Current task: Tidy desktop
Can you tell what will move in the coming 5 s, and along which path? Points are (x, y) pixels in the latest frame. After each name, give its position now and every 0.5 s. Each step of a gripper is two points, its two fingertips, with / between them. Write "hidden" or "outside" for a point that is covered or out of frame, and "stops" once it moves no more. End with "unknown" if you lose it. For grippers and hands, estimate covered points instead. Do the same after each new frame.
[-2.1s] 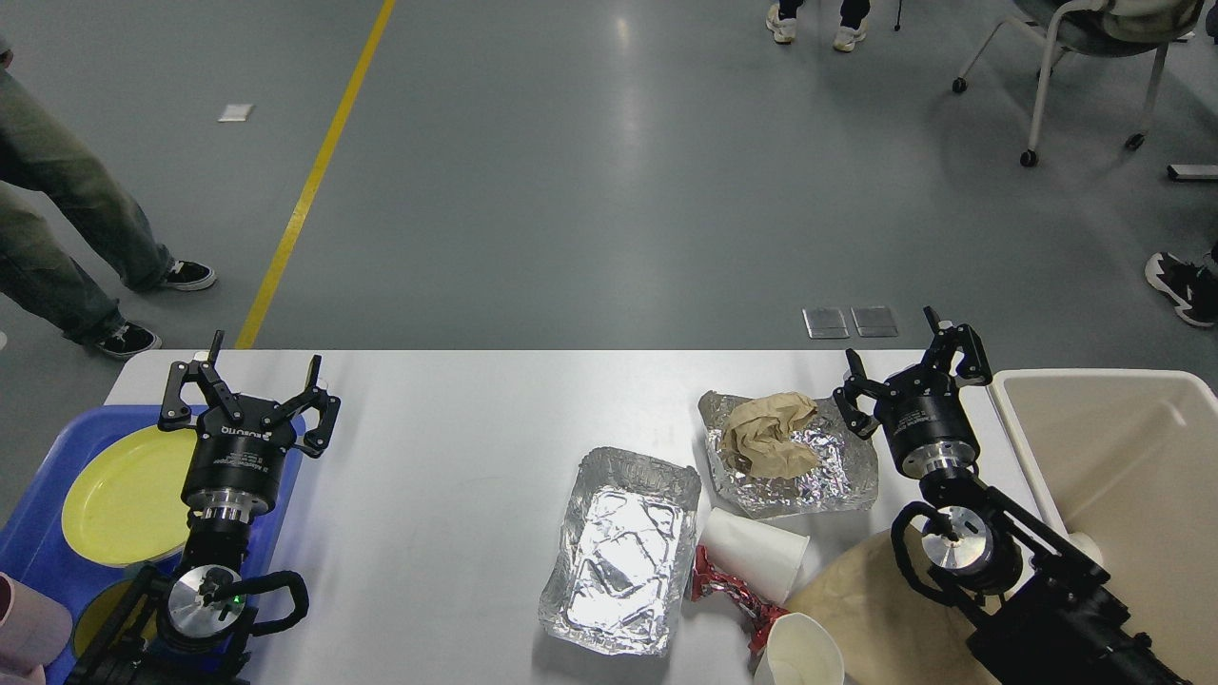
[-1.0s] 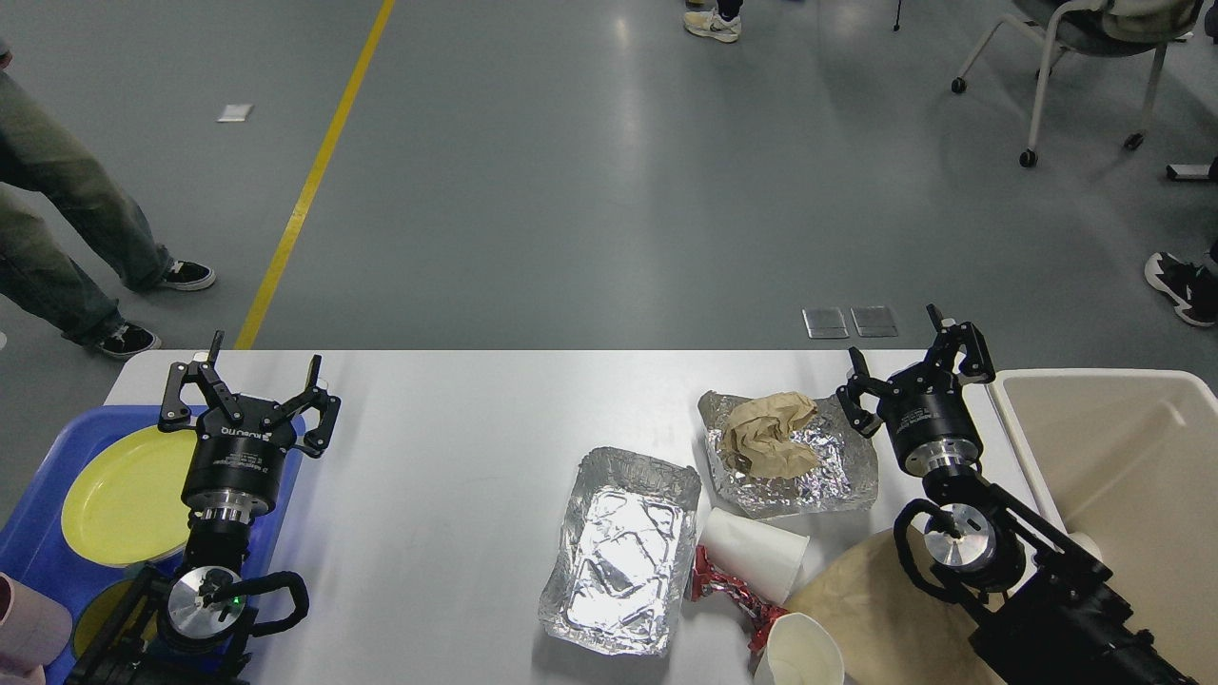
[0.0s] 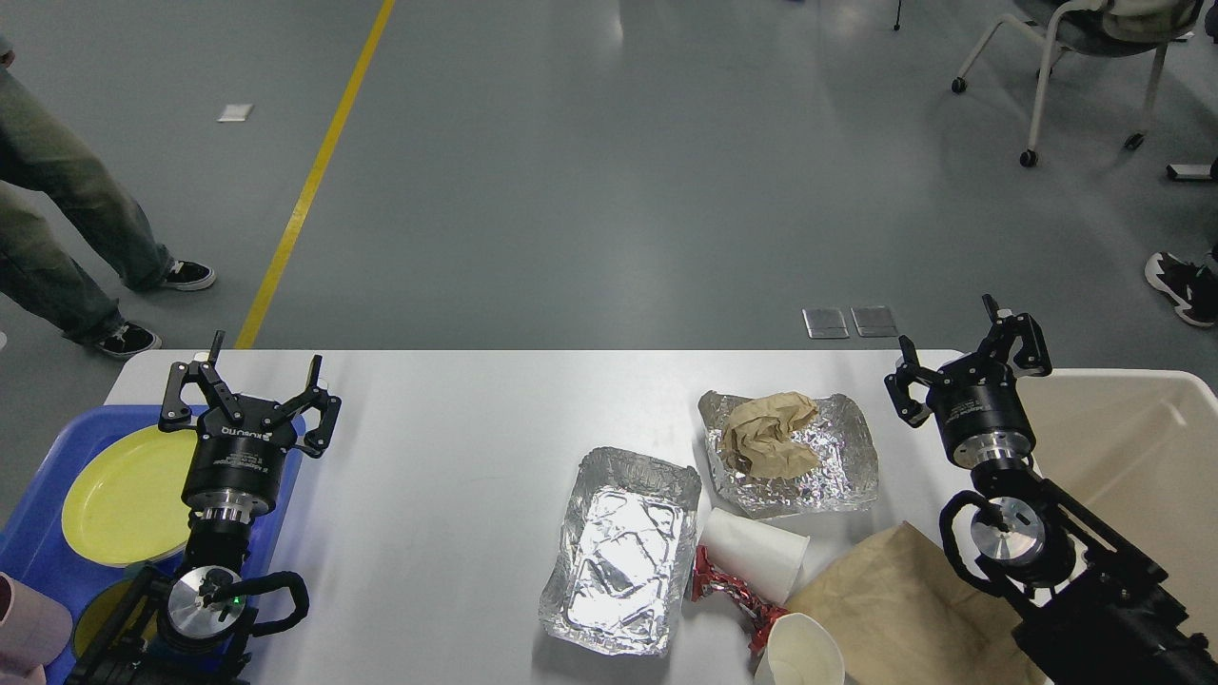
robot's right gripper: (988, 296)/(912, 333) (1003, 265)/(924, 304) (991, 217)/(929, 277) (889, 195)/(912, 257) (859, 317)/(947, 337) (878, 405)/(989, 411) (876, 423)/(982, 430) (960, 468)/(1051, 466) (990, 585)/(1049, 547) (951, 647)/(1000, 604) (965, 629)/(965, 629)

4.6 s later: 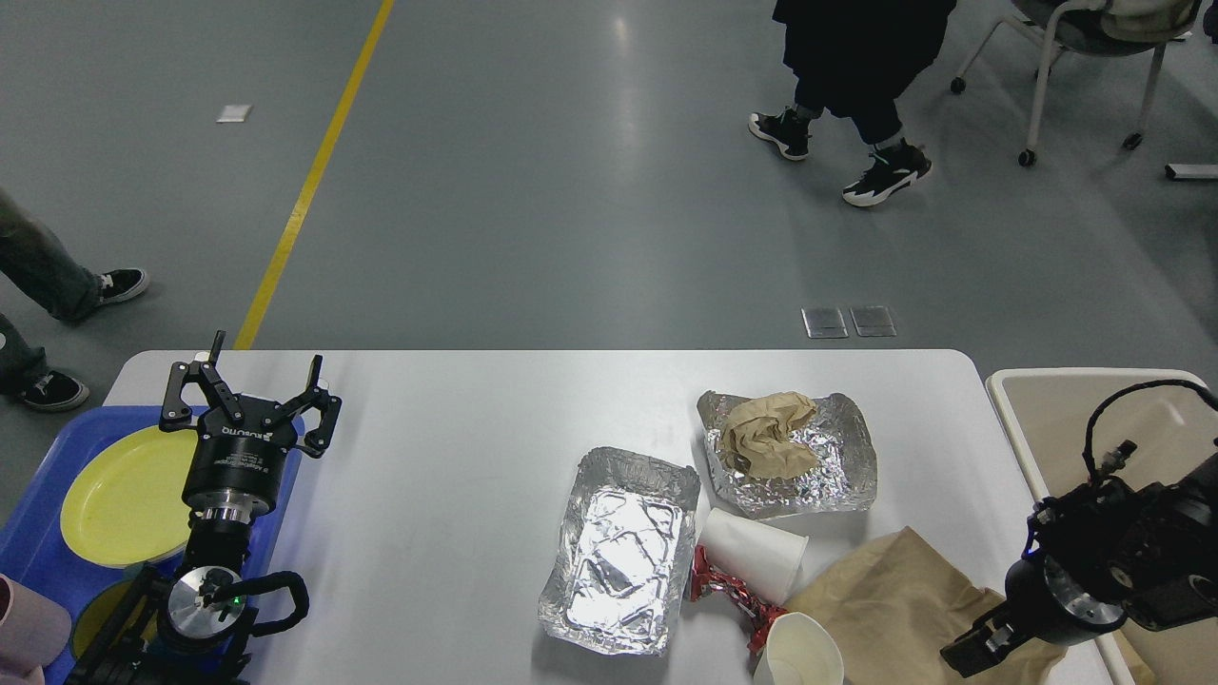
brown paper bag: (919, 626) (935, 623) (951, 620) (972, 584) (1017, 482) (1061, 403) (1175, 372) (1216, 440) (1214, 540) (1198, 579) (1178, 596)
robot's right gripper: (947, 652)/(997, 610) (971, 631)/(971, 631) (1001, 630)/(1001, 630) (1021, 598)/(1021, 598) (1058, 488)/(1058, 488) (1109, 398)/(1109, 398) (1198, 376)/(1198, 376) outside outside (1197, 607)/(1197, 607) (1166, 574)/outside

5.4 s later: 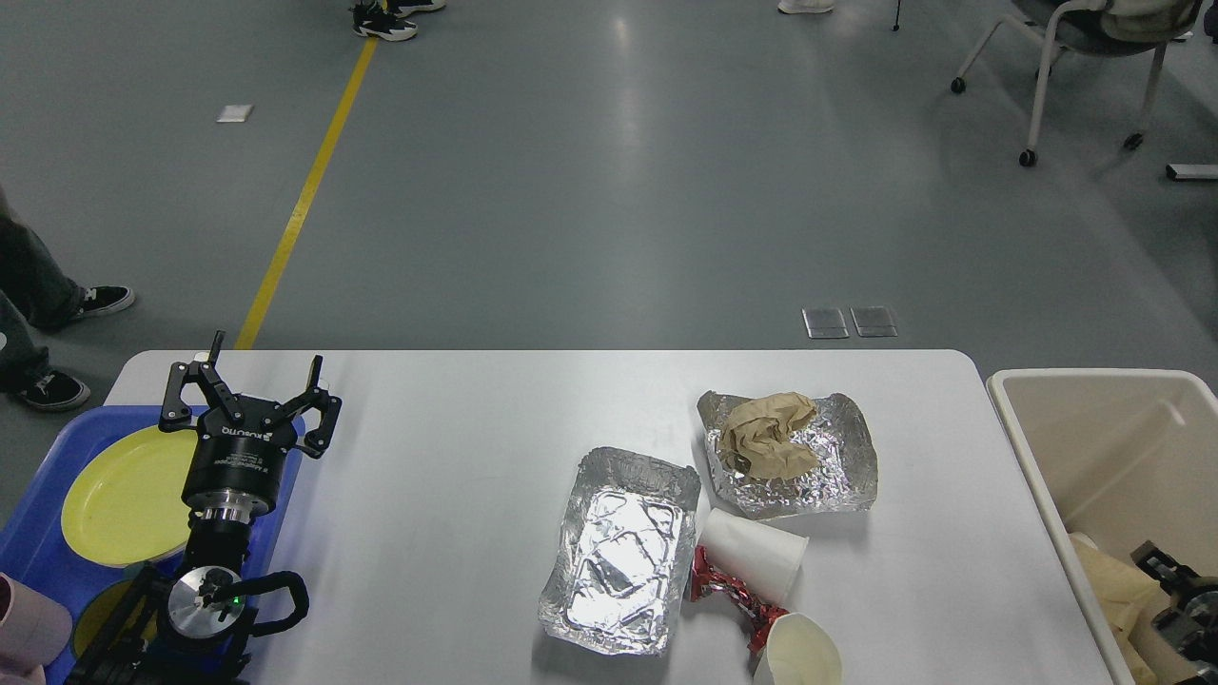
crinkled shallow foil tray: (790, 457) (790, 457) (790, 457) (790, 457) (790, 457) (790, 457) (790, 457) (790, 457) (796, 458) (814, 456) (827, 423)
crumpled brown paper: (771, 436) (771, 436) (771, 436) (771, 436) (771, 436) (771, 436) (771, 436) (771, 436) (778, 436) (795, 433) (795, 394)
robot's right gripper: (1168, 562)/outside (1152, 464)/outside (1005, 358)/(1107, 387) (893, 374)/(1003, 396) (863, 414)/(970, 434) (874, 435)/(959, 445) (845, 412)/(908, 420) (824, 457)/(884, 460) (836, 456)/(868, 458) (877, 471)/(877, 471) (877, 473)/(877, 473)

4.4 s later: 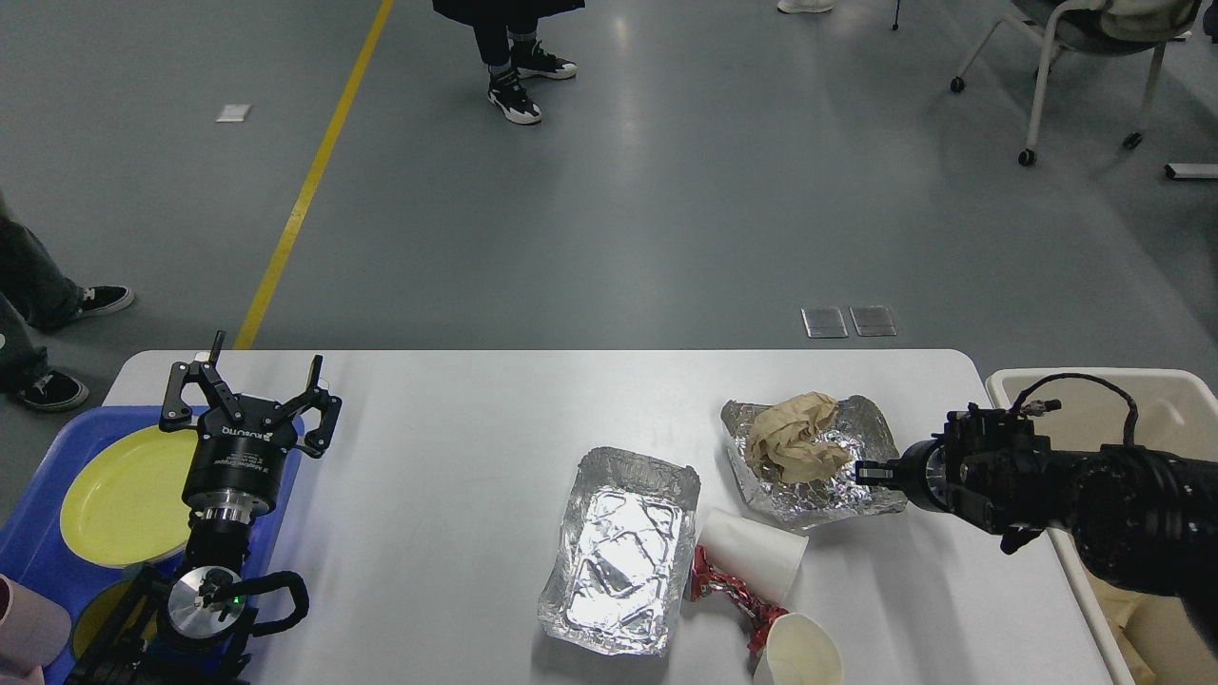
crinkled shallow foil tray: (813, 460) (825, 427) (837, 394) (856, 345) (934, 303) (1176, 335) (1214, 436) (1163, 518) (1117, 587) (1082, 533) (1076, 516)
crumpled brown paper: (795, 438) (795, 399) (795, 361) (807, 302) (881, 253) (1146, 267) (1191, 381) (1147, 466) hidden hidden hidden
robot's right gripper: (877, 472)/(877, 472) (878, 476)/(878, 476) (904, 440)/(904, 440) (921, 375)/(921, 375) (1006, 335)/(1006, 335) outside outside outside (1209, 559)/outside (1182, 532)/outside (1086, 385)/(1180, 426)

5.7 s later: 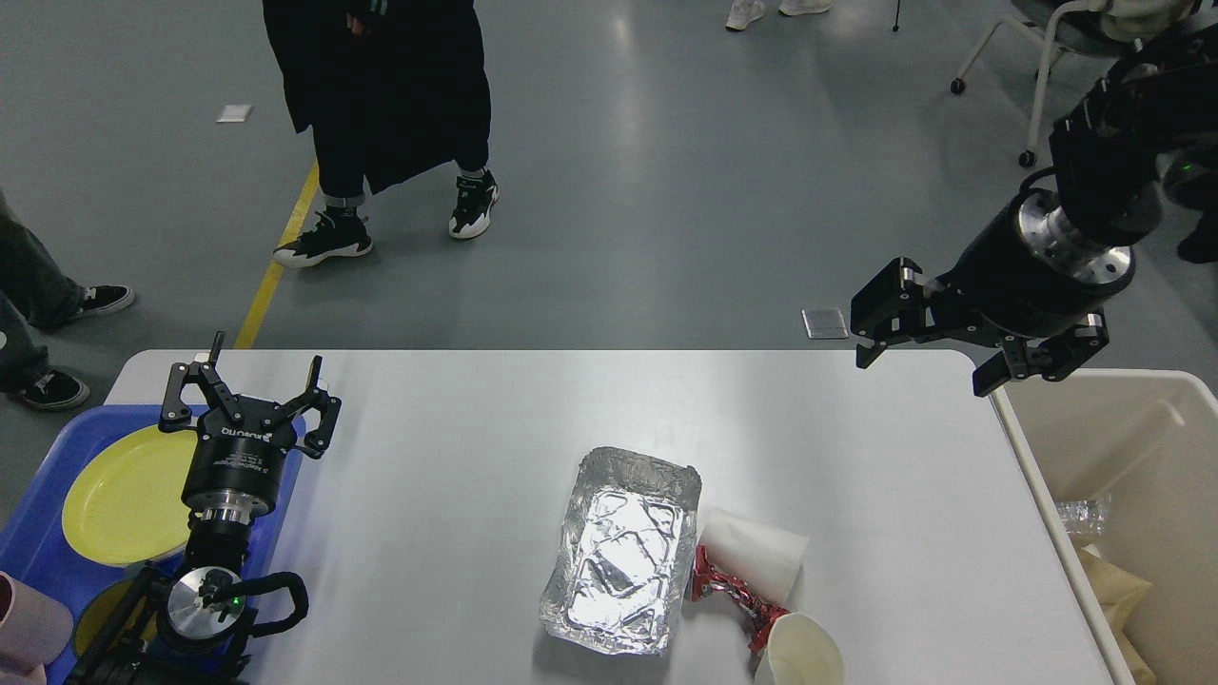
rectangular foil tray: (620, 552) (620, 552) (620, 552) (620, 552) (620, 552) (620, 552) (620, 552) (620, 552) (619, 549) (613, 536) (645, 472)
robot's right gripper: (855, 360)/(961, 383) (828, 375)/(935, 387) (807, 387)/(913, 396) (759, 404)/(859, 409) (686, 502)/(775, 506) (657, 520)/(735, 539) (642, 525)/(713, 548) (651, 517)/(710, 537) (681, 531)/(682, 531) (682, 526)/(682, 526) (694, 457)/(694, 457)

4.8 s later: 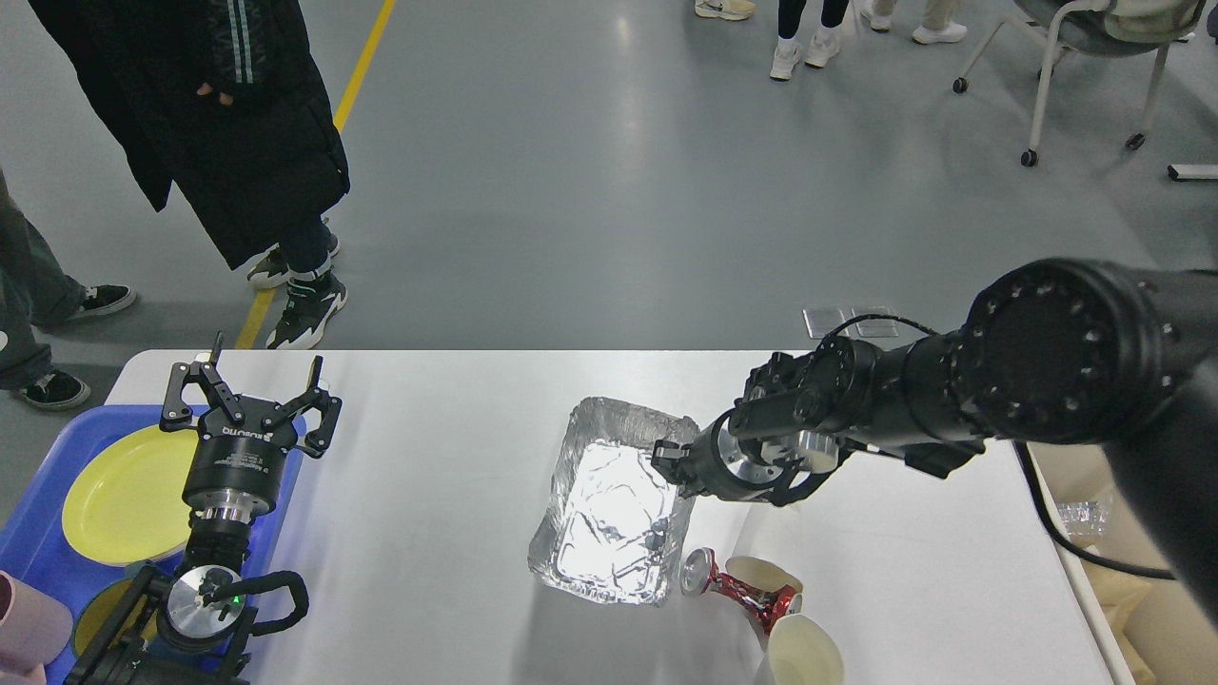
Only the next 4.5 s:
rectangular foil tray: (617, 502) (683, 434) (800, 384) (1063, 332) (1143, 369) (1155, 451) (1161, 526) (1160, 586) (1161, 620) (1163, 620)
robot's right gripper: (680, 494)/(680, 494) (750, 412)/(750, 412) (864, 364)/(864, 364) (1108, 334)/(1108, 334) outside outside outside (1197, 503)/outside (1115, 435)/(1202, 484) (922, 364)/(1020, 391)

